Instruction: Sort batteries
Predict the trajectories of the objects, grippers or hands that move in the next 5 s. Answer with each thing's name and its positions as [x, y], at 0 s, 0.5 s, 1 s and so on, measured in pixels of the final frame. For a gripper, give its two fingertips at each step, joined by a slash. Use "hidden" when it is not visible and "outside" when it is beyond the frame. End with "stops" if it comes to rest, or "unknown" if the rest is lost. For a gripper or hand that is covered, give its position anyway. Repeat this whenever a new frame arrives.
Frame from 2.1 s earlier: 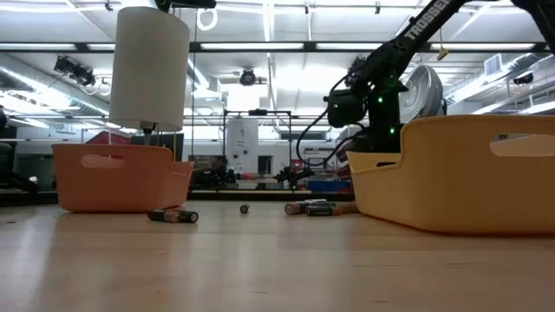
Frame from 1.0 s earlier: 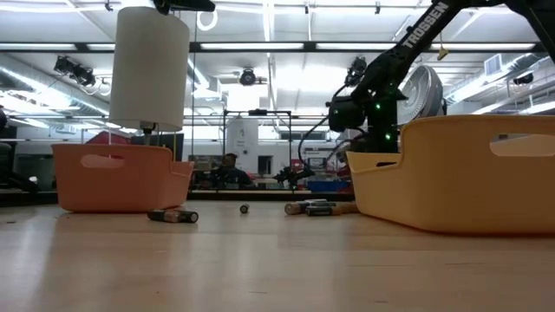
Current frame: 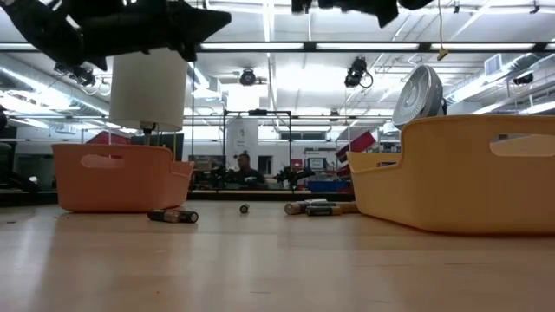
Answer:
small dark battery: hidden hidden hidden hidden hidden hidden hidden hidden hidden [172, 93] [108, 137]
robot's left gripper: [231, 17]/[231, 17] outside outside outside outside outside outside outside [234, 2]/outside [168, 97]/[168, 95] [104, 137]/[105, 137]
robot's right gripper: outside outside outside outside outside outside outside outside [285, 33]/[284, 36] [288, 39]/[287, 42] [288, 38]/[286, 41]

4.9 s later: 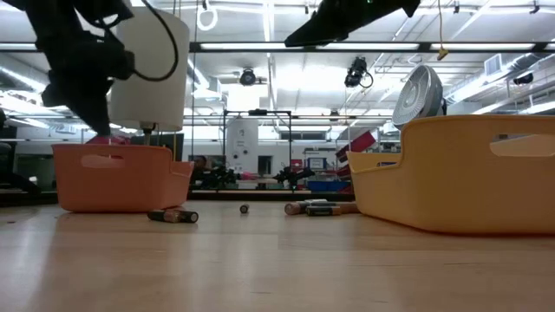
yellow plastic basket: [465, 174] [465, 174] [465, 174] [465, 174] [465, 173] [467, 169] [480, 170] [490, 172] stops
silver and black battery: [316, 203] [316, 203] [316, 203] [316, 203] [316, 203] [316, 203] [316, 203] [316, 203] [312, 192] [307, 175] [301, 158]
robot's left gripper: [104, 134]/[105, 133] [101, 149]/[103, 148] [102, 150]/[107, 148] [171, 120]/[173, 115] [189, 105]/[190, 101] [189, 106]/[190, 102] [189, 106]/[190, 102] [189, 106]/[190, 102] [189, 106]/[190, 102] [199, 95]/[199, 91] [232, 97]/[232, 95]
robot's right gripper: [288, 39]/[287, 42] [287, 37]/[286, 40] [291, 44]/[289, 47] [303, 115]/[302, 114] [309, 165]/[309, 164] [314, 187]/[314, 186] [318, 199]/[318, 198] [317, 199]/[315, 196] [319, 207]/[317, 204] [317, 205]/[317, 204] [301, 157]/[300, 157]

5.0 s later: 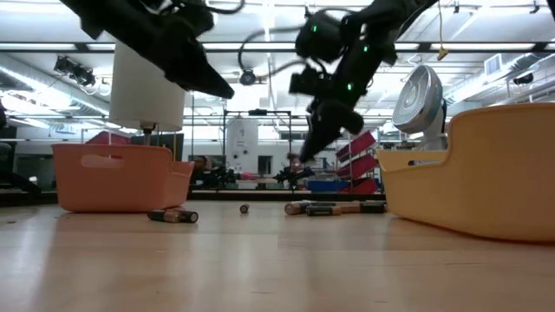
silver and black battery: [301, 158] [278, 128] [268, 115] [267, 114] [265, 114] [228, 99] [155, 118] hidden hidden hidden hidden
robot's left gripper: [232, 97]/[232, 95] [254, 114]/[257, 113] [259, 110]/[262, 110] [261, 109]/[262, 109] [260, 109]/[261, 109] [236, 89]/[236, 88] [130, 100]/[129, 100] [117, 154]/[116, 155] [113, 167]/[112, 168] [120, 165]/[119, 167] [130, 157]/[129, 158]
robot's right gripper: [301, 157]/[300, 157] [276, 123]/[276, 123] [266, 112]/[266, 112] [265, 112]/[265, 111] [267, 114]/[266, 112] [296, 105]/[295, 104] [303, 104]/[302, 103] [303, 103]/[301, 103] [301, 102]/[300, 102] [300, 101]/[299, 102] [297, 99]/[296, 100]

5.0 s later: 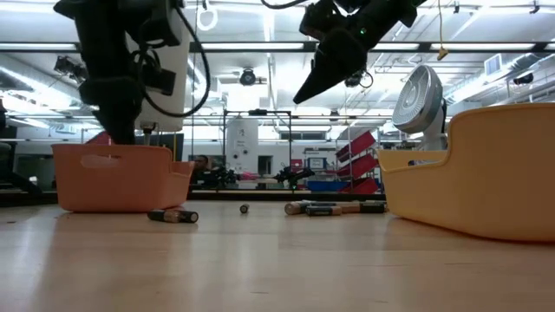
robot's left gripper: [130, 157]/[129, 158] [141, 146]/[140, 147] [156, 132]/[155, 132] [186, 119]/[185, 120] stops
robot's right gripper: [297, 99]/[296, 100] [295, 102]/[296, 104] [287, 150]/[287, 150] [303, 167]/[305, 167] [306, 168]/[308, 168] [304, 181]/[306, 179] [304, 183]/[308, 182] [304, 187]/[310, 187] [308, 206]/[314, 205] stops

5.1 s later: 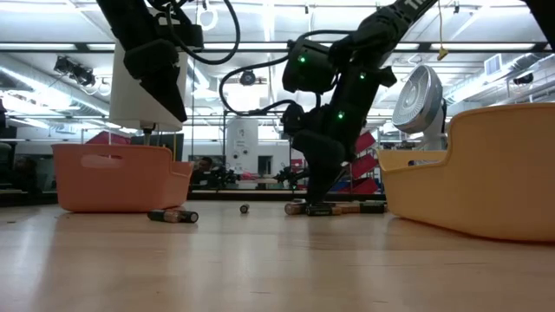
silver and black battery: [308, 203] [291, 174] [256, 128] [233, 98] [230, 93] [224, 96] [215, 101] [145, 115] [148, 138] hidden hidden
robot's left gripper: [184, 120]/[184, 120] [186, 118]/[186, 119] [205, 105]/[203, 106] [224, 91]/[222, 90] [226, 89]/[224, 88] [225, 89]/[224, 89] [209, 97]/[209, 97] [141, 107]/[140, 107] [142, 135]/[142, 136] [149, 146]/[149, 146] [143, 164]/[143, 165]
robot's right gripper: [309, 202]/[310, 202] [298, 179]/[299, 179] [252, 119]/[252, 120] [236, 95]/[236, 96] [233, 89]/[233, 90] [233, 90]/[234, 91] [244, 108]/[245, 111] [256, 126]/[258, 127] stops

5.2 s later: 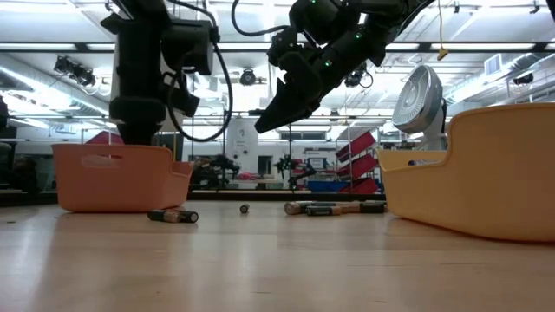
robot's left gripper: [140, 170]/[140, 170] [137, 177]/[137, 178] [140, 176]/[139, 178] [144, 175]/[144, 178] [156, 164]/[155, 166] [165, 154]/[165, 156] [206, 118]/[205, 118] [204, 121]/[203, 122] [203, 122]/[203, 122] [207, 120]/[206, 120] [208, 119]/[208, 120]
robot's right gripper: [257, 126]/[259, 128] [257, 126]/[259, 128] [257, 126]/[259, 128] [257, 126]/[258, 128] [257, 126]/[259, 128] [263, 133]/[266, 135] [297, 162]/[300, 163] [307, 168]/[306, 167] [307, 187]/[307, 184] [307, 199]/[307, 194] [306, 207]/[306, 203]

